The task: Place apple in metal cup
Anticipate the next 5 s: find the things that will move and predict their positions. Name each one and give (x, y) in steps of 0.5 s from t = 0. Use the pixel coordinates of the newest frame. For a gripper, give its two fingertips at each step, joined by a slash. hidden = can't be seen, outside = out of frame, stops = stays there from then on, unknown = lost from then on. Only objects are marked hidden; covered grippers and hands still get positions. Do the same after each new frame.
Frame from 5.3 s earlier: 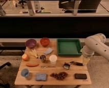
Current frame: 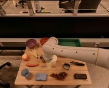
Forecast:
robot's right gripper: (48, 68)/(43, 57) (44, 67)/(38, 56) (41, 67)/(35, 55) (38, 66)/(32, 55) (36, 66)/(29, 55) (28, 66)/(21, 56) (27, 64)/(20, 54) (26, 63)/(19, 53) (26, 61)/(20, 52) (25, 62)/(20, 53) (26, 61)/(22, 52)

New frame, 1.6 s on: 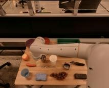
robot's right gripper: (37, 66)/(31, 55) (34, 66)/(28, 55) (28, 66)/(20, 56) (27, 63)/(20, 54) (26, 62)/(19, 53) (26, 61)/(20, 52) (25, 62)/(20, 53) (26, 61)/(22, 52) (27, 60)/(23, 53) (26, 61)/(22, 53) (25, 61)/(21, 54)

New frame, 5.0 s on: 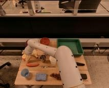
red-yellow apple: (25, 57) (26, 58) (28, 58) (33, 56) (33, 54) (36, 55) (40, 55) (40, 55) (41, 55) (41, 55) (43, 56)
robot's right gripper: (25, 61)/(21, 54) (25, 60)/(23, 55) (27, 58)/(26, 56) (32, 57)/(31, 54) (32, 55)/(31, 52) (37, 54)/(36, 51) (40, 55)/(39, 52) (39, 56)/(39, 53) (40, 58)/(38, 51) (42, 60)/(39, 49) (42, 60)/(39, 49)

